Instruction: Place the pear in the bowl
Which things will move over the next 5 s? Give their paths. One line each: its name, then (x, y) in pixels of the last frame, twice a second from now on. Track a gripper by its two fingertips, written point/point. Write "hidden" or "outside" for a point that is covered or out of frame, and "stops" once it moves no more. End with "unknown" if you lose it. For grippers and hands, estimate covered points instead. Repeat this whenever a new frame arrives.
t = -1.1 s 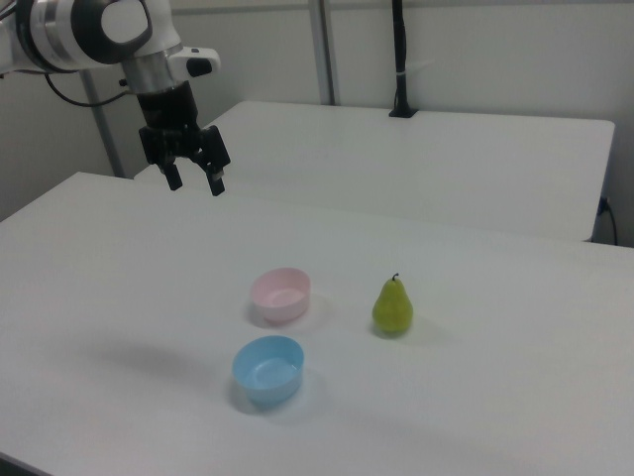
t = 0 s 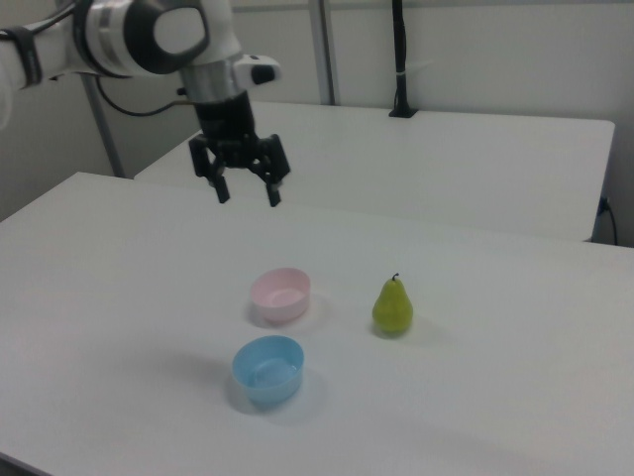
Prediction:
green pear: (392, 307) (392, 307) (392, 307) (392, 307) (392, 307) (392, 306) (388, 292) (355, 277) (303, 269) (271, 267) (275, 275)
gripper: (274, 204)/(228, 201) (353, 223)/(305, 217) (407, 275)/(359, 268) (418, 301)/(372, 294) (415, 305)/(371, 300) (411, 308)/(379, 305) (412, 296)/(380, 293) (377, 264)/(346, 259) (312, 261)/(287, 255) (285, 273)/(262, 267) (299, 281)/(277, 274)

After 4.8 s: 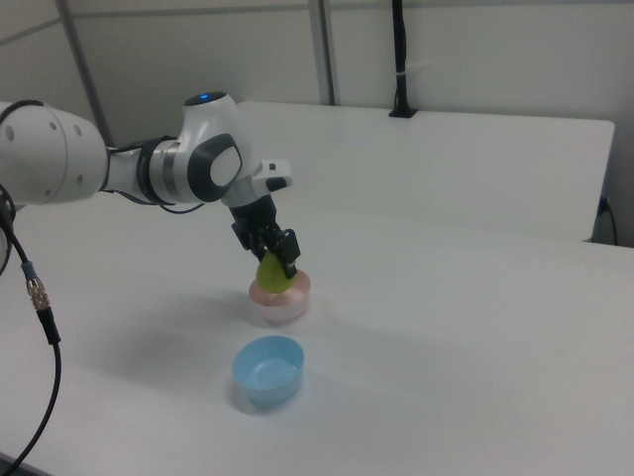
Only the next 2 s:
green pear: (274, 270) (277, 281) (278, 289) stops
gripper: (293, 275)/(271, 268) (299, 288)/(276, 281) (301, 283)/(270, 273) (286, 232)/(255, 224) (237, 204)/(198, 198)

